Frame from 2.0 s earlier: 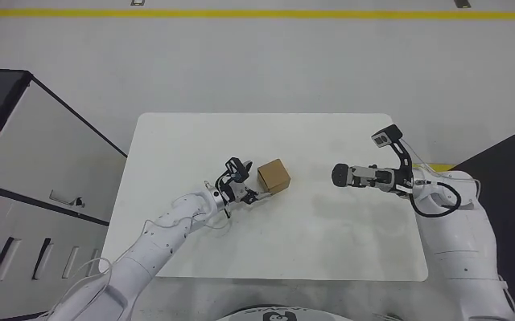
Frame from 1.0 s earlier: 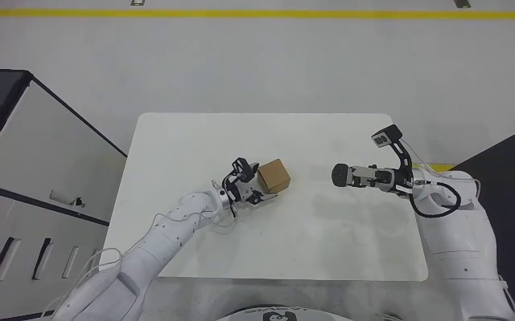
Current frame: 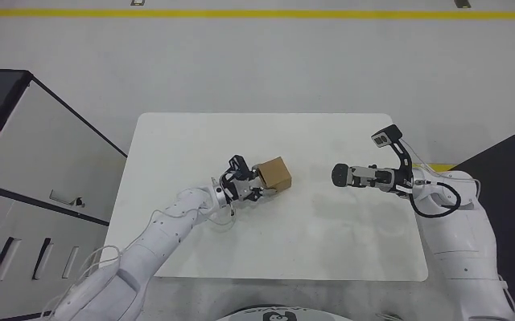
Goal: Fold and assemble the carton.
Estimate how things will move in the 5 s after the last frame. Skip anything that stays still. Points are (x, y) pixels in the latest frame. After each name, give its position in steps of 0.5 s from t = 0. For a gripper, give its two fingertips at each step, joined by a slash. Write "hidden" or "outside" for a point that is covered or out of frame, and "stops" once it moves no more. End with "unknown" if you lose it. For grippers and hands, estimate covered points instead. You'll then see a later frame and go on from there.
brown cardboard carton: (274, 176) (275, 181) (266, 170) (267, 177) (267, 168) (265, 155) (265, 155) (263, 151) (259, 151) (255, 151) (251, 152)
robot's left gripper: (265, 167)/(276, 189) (266, 170)/(275, 196) (256, 156)/(265, 190) (255, 159)/(266, 200) (253, 141)/(266, 190) (250, 127)/(264, 182) (250, 127)/(264, 182) (248, 124)/(264, 179) (253, 125)/(269, 173) (249, 132)/(262, 163) (235, 138)/(250, 176)

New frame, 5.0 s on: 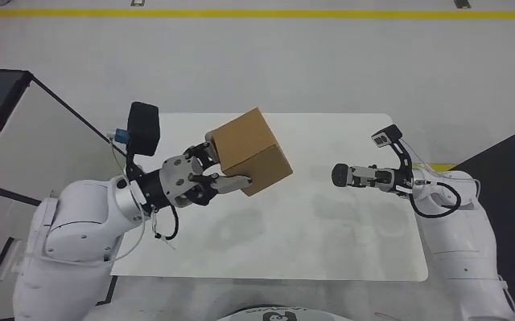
brown cardboard carton: (251, 152) (248, 140) (250, 129) (249, 126) (244, 127) (238, 130) (226, 136) (223, 140) (224, 133) (225, 125) (224, 119)
robot's left gripper: (235, 138)/(250, 176) (227, 119)/(252, 168) (225, 102)/(254, 155) (233, 114)/(256, 151) (230, 118)/(249, 141) (221, 131)/(241, 145) (195, 124)/(232, 160) (186, 116)/(224, 163) (190, 111)/(222, 163) (200, 113)/(229, 162) (212, 114)/(231, 150)

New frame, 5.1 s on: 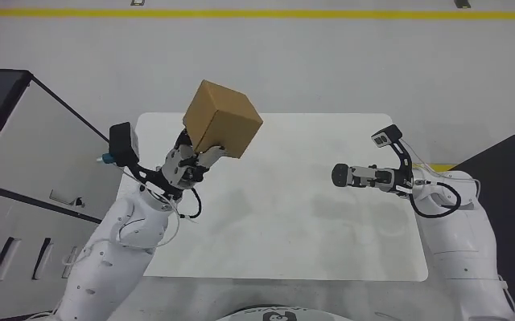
brown cardboard carton: (222, 119) (232, 120) (237, 119) (240, 119) (245, 130) (244, 128) (235, 122) (224, 115) (222, 118) (230, 128) (243, 136)
robot's left gripper: (208, 113)/(222, 144) (229, 123)/(222, 128) (246, 137)/(210, 114) (250, 139)/(211, 110) (259, 153)/(222, 117) (259, 153)/(222, 116) (258, 152)/(221, 116) (238, 148)/(208, 111) (232, 145)/(197, 105) (249, 157)/(211, 115) (250, 156)/(211, 114)

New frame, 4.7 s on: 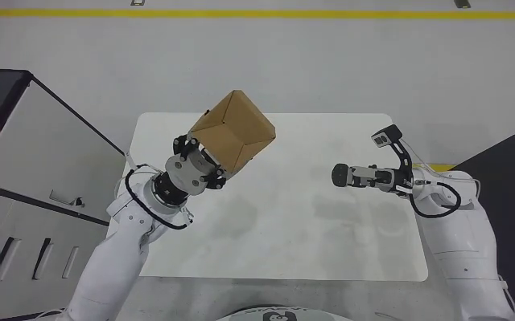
brown cardboard carton: (233, 132) (250, 138) (268, 148) (268, 136) (263, 135) (261, 138) (260, 141) (266, 143) (274, 145) (276, 156) (281, 166)
robot's left gripper: (249, 157)/(211, 115) (261, 161)/(224, 120) (272, 168)/(243, 135) (261, 152)/(258, 130) (248, 147)/(258, 131) (238, 155)/(259, 142) (242, 142)/(267, 142) (248, 141)/(273, 156) (256, 133)/(278, 157) (266, 146)/(273, 181) (268, 148)/(274, 183)

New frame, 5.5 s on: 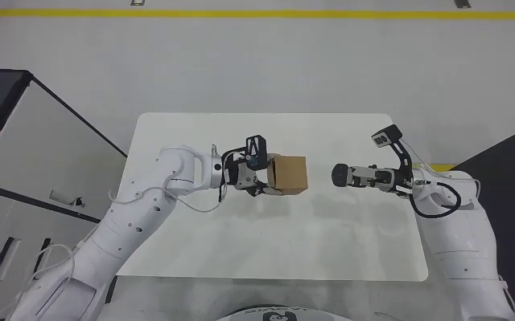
brown cardboard carton: (288, 175) (282, 180) (277, 185) (277, 189) (277, 193) (275, 188) stops
robot's left gripper: (280, 159)/(283, 192) (274, 164)/(274, 197) (271, 167)/(271, 199) (272, 177)/(270, 208) (272, 178)/(271, 207) (269, 175)/(270, 202) (268, 175)/(270, 201) (268, 176)/(270, 200) (263, 170)/(266, 209) (255, 169)/(259, 209) (245, 168)/(249, 210)

